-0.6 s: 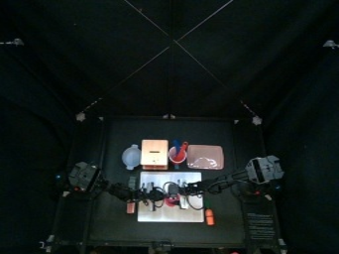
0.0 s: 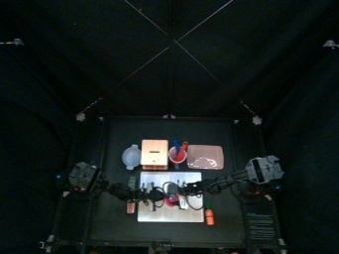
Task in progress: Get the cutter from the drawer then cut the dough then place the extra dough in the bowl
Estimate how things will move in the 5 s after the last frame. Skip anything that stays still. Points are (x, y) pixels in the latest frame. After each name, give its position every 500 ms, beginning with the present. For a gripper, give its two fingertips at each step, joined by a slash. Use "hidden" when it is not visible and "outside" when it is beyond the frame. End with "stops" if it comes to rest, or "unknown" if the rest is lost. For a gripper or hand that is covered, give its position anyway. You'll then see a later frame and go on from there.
red round cutter: (173, 198) (172, 197) (172, 197) (175, 194) (183, 190) (191, 186) (189, 187) stops
right gripper: (172, 199)/(172, 195) (172, 198)/(171, 194) (171, 197)/(171, 193) (174, 195)/(174, 191) (182, 191)/(182, 187) (190, 187)/(190, 183) (188, 188)/(188, 184) stops

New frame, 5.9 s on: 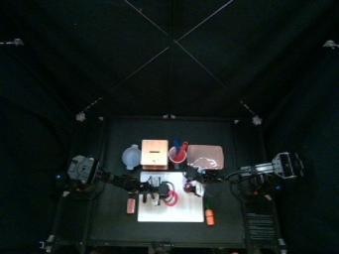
pink dough ring: (170, 198) (169, 198) (168, 198) (167, 198) (158, 175) (143, 153) (131, 151) (131, 153) stops
left gripper: (165, 200)/(167, 195) (165, 199)/(166, 195) (165, 198)/(165, 195) (164, 197)/(165, 195) (156, 173)/(156, 171) (140, 152)/(139, 150) (129, 151)/(127, 148) (131, 153)/(127, 148) (133, 154)/(127, 148) (134, 166)/(130, 156) (136, 177)/(133, 163)
right gripper: (187, 189)/(187, 185) (187, 189)/(187, 185) (187, 189)/(187, 185) (187, 189)/(187, 185) (187, 189)/(187, 185) (187, 189)/(187, 185) (187, 189)/(187, 185) (186, 189)/(186, 184) (185, 189)/(185, 183) (179, 188)/(179, 180) (173, 186)/(172, 177)

